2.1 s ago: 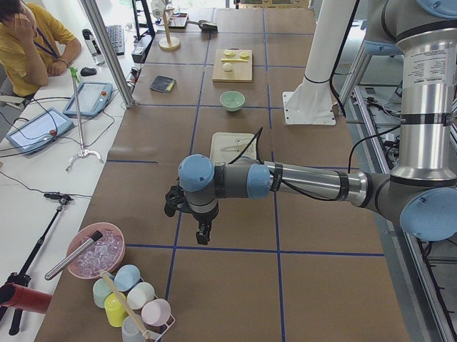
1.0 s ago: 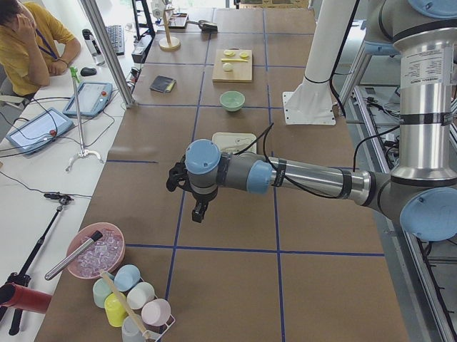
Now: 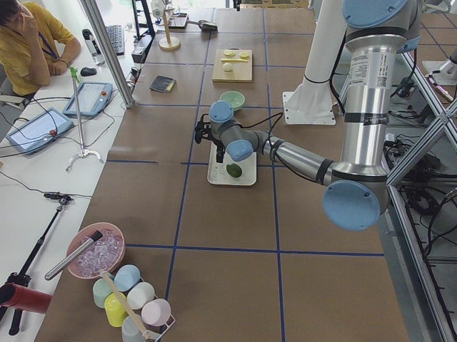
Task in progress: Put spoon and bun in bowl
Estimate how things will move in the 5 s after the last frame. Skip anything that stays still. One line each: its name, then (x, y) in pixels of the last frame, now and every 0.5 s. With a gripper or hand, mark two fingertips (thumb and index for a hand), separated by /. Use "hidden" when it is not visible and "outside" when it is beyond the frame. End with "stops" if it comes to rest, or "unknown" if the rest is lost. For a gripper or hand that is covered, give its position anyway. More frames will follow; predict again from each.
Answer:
white spoon: hidden hidden (232, 149) (232, 148) (233, 140) (232, 113) (229, 98) (226, 99) stops
robot's left gripper: (221, 160)/(224, 142) (225, 151)/(227, 135) (228, 153)/(230, 140) (229, 152)/(230, 147) (230, 143)/(230, 142) (231, 110)/(231, 109) (228, 96)/(228, 95) (223, 95)/(223, 94) (220, 99)/(221, 93) (220, 105)/(222, 98) (218, 114)/(221, 107)
robot's right gripper: (240, 12)/(237, 9) (240, 13)/(237, 10) (240, 13)/(237, 10) (240, 13)/(237, 11) (240, 13)/(237, 11) (240, 13)/(237, 11) (240, 13)/(237, 11) (240, 13)/(237, 11) (240, 14)/(237, 11) (238, 22)/(236, 19) (233, 45)/(232, 40)

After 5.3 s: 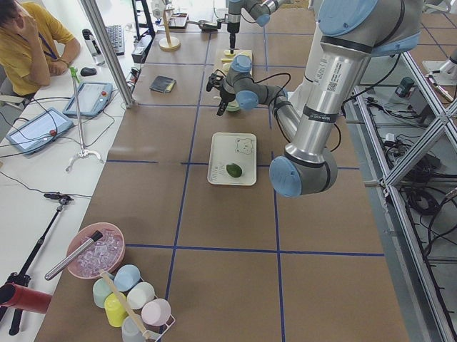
human hand on the left: (19, 24)/(21, 16) (19, 24)/(21, 16) (19, 24)/(21, 16) (19, 24)/(21, 16) (19, 24)/(21, 16) (19, 24)/(21, 16) (19, 24)/(20, 16) (19, 24)/(20, 16) (20, 24)/(21, 16) (21, 25)/(22, 17) (29, 27)/(29, 22)
robot's left gripper: (219, 115)/(222, 108) (219, 115)/(222, 108) (219, 116)/(222, 108) (219, 116)/(222, 108) (219, 116)/(222, 108) (219, 116)/(222, 107) (213, 120)/(217, 112) (206, 126)/(211, 118) (206, 127)/(211, 118) (205, 129)/(210, 120) (206, 136)/(211, 127)
robot's right gripper: (233, 54)/(233, 48) (233, 66)/(233, 60) (232, 69)/(232, 63) (229, 71)/(229, 65) (228, 71)/(229, 67) (228, 70)/(228, 67) (228, 76)/(229, 75) (234, 93)/(235, 92) (233, 98)/(235, 96) (232, 98)/(236, 94) (227, 84)/(232, 81)

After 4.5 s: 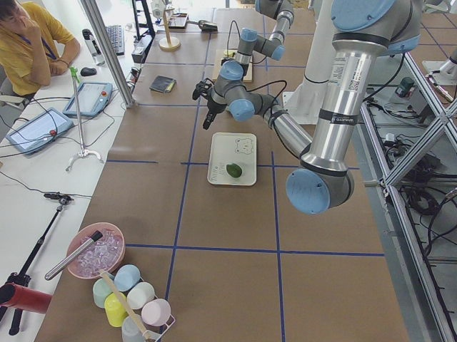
human hand on the left: (21, 25)/(21, 17) (29, 27)/(29, 21) (37, 29)/(36, 25) (46, 40)/(48, 39) (56, 54)/(61, 55) (63, 63)/(70, 66) (63, 63)/(70, 66) (59, 56)/(65, 60) (52, 44)/(58, 49) stops
robot's left gripper: (205, 128)/(210, 119) (206, 135)/(211, 126) (195, 152)/(203, 143) (175, 190)/(187, 178) (179, 222)/(194, 202) (200, 231)/(211, 208) (208, 231)/(217, 208) (208, 230)/(217, 207) (198, 224)/(208, 201) (199, 232)/(209, 209) (200, 242)/(209, 218)
robot's right gripper: (232, 98)/(236, 94) (228, 86)/(233, 83) (224, 59)/(226, 54) (230, 34)/(230, 29) (237, 18)/(235, 13) (241, 11)/(238, 6) (241, 9)/(238, 4) stops

